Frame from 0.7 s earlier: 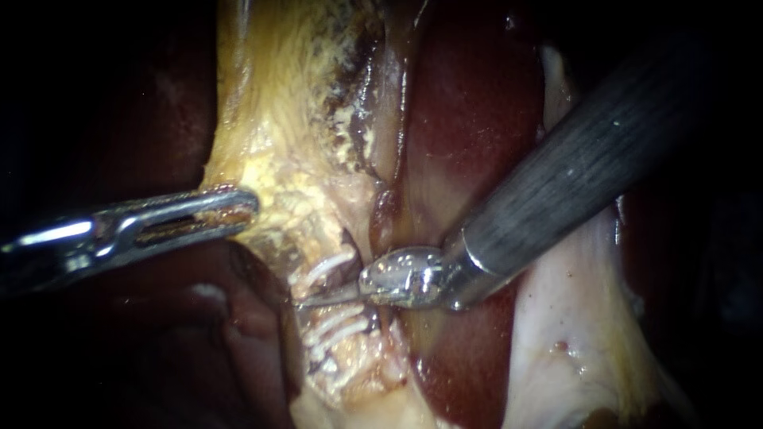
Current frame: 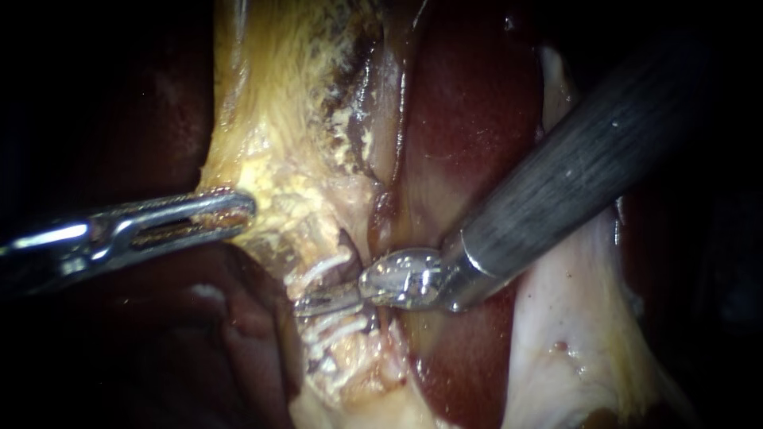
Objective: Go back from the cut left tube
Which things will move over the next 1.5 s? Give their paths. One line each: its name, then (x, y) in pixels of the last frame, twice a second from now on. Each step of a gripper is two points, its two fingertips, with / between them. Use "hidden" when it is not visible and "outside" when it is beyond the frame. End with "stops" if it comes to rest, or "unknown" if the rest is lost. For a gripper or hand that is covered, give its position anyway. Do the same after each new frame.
right gripper (surgical scissors): (297, 300)/(294, 313) (308, 287)/(298, 332) (332, 296)/(340, 352) (409, 245)/(418, 309)

